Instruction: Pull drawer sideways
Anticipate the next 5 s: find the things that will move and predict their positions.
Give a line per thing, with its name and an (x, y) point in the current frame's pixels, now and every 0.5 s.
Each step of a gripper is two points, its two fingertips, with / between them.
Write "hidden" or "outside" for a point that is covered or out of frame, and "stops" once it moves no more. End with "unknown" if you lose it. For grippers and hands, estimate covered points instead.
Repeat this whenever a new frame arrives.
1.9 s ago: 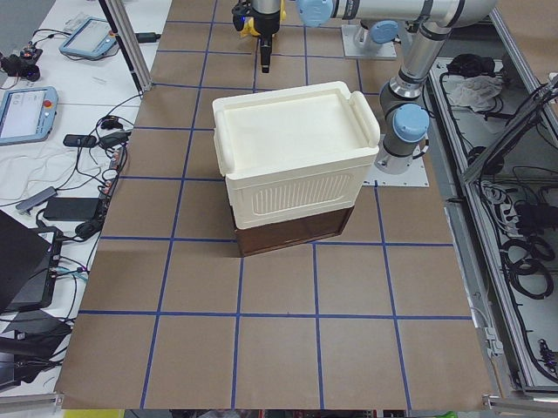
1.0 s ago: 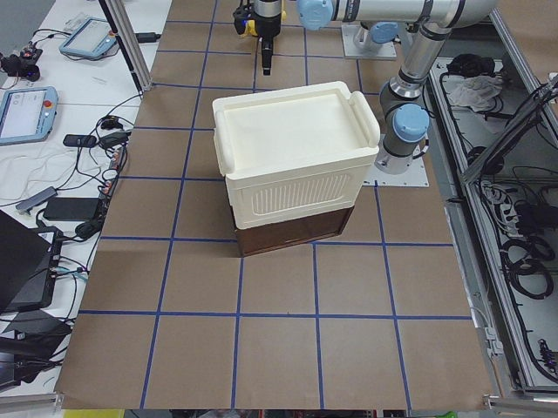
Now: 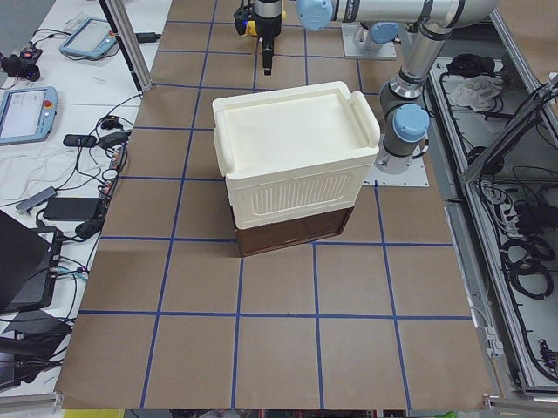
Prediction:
black robot gripper: (268, 75)/(268, 71) (267, 75)/(267, 71) (266, 75)/(266, 71) (265, 81)/(265, 77) (265, 93)/(265, 89) (260, 114)/(260, 111) (257, 126)/(257, 122) (255, 133)/(255, 130) (255, 135)/(255, 131) (258, 137)/(258, 134) (260, 139)/(260, 136)

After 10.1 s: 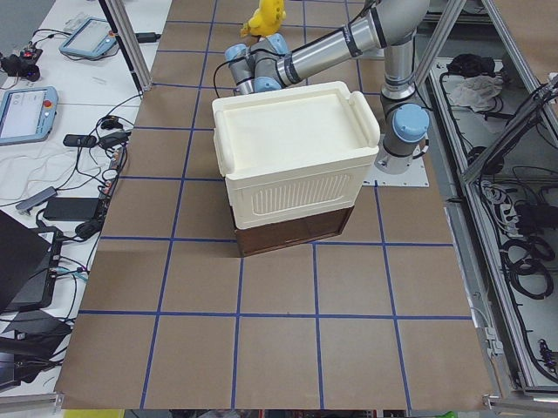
black robot gripper: (260, 134)/(260, 131) (259, 131)/(259, 128) (259, 128)/(259, 125) (259, 124)/(259, 121) (258, 120)/(258, 117) (258, 117)/(258, 113) (257, 114)/(257, 110) (258, 111)/(258, 108) (258, 109)/(258, 106) (258, 106)/(258, 102) (258, 100)/(258, 97)

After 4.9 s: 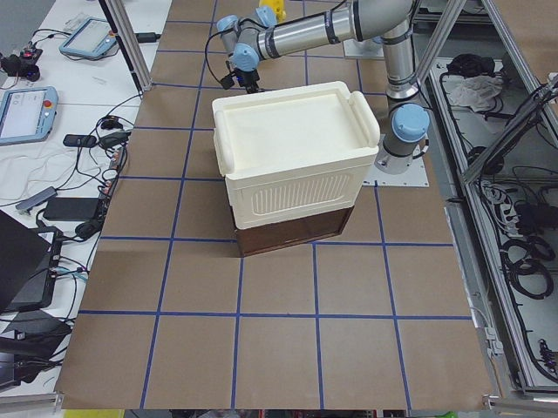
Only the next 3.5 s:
black robot gripper: (258, 104)/(258, 100) (256, 91)/(256, 88) (255, 79)/(255, 75) (253, 73)/(253, 69) (252, 73)/(252, 70) (250, 74)/(250, 70) stops

